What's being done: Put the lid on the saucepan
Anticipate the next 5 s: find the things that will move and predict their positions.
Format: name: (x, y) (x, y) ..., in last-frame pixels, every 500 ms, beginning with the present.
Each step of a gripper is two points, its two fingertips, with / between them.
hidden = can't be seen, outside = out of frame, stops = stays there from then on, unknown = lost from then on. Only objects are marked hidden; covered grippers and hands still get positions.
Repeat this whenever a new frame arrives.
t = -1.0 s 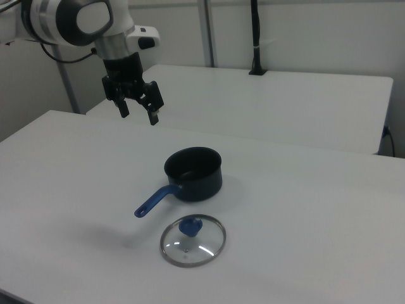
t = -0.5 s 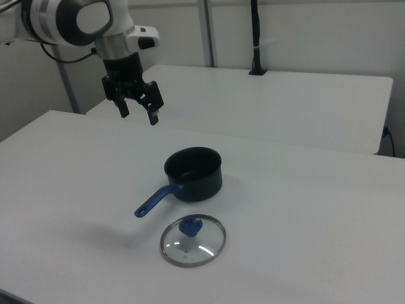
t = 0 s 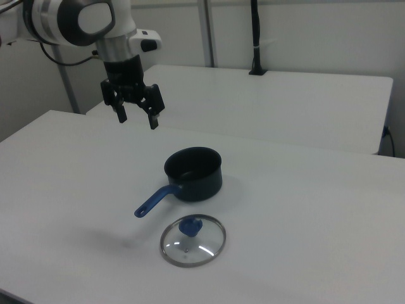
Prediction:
glass lid with blue knob: (193, 240) (193, 240) (193, 240) (193, 240) (193, 240) (194, 237) (200, 206) (206, 175) (200, 159) (189, 151) (189, 155)
gripper: (155, 127)/(126, 121) (180, 171)/(146, 168) (213, 219)/(182, 214) (208, 232)/(183, 220) (205, 231)/(180, 219) (201, 233)/(180, 223) (205, 220)/(187, 212) (219, 169)/(202, 160) (203, 148)/(196, 138) (189, 148)/(185, 137) (192, 155)/(188, 145)

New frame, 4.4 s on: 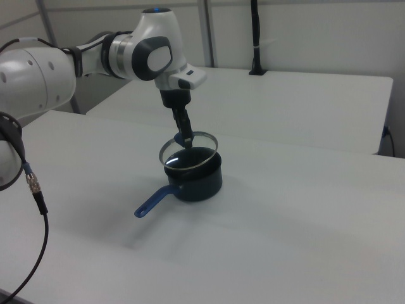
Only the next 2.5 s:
glass lid with blue knob: (189, 151) (189, 154) (189, 158) stops
gripper: (189, 147)/(185, 137) (192, 155)/(189, 144) (190, 158)/(187, 146) (195, 144)/(191, 128) (171, 115)/(165, 98) (152, 119)/(134, 106)

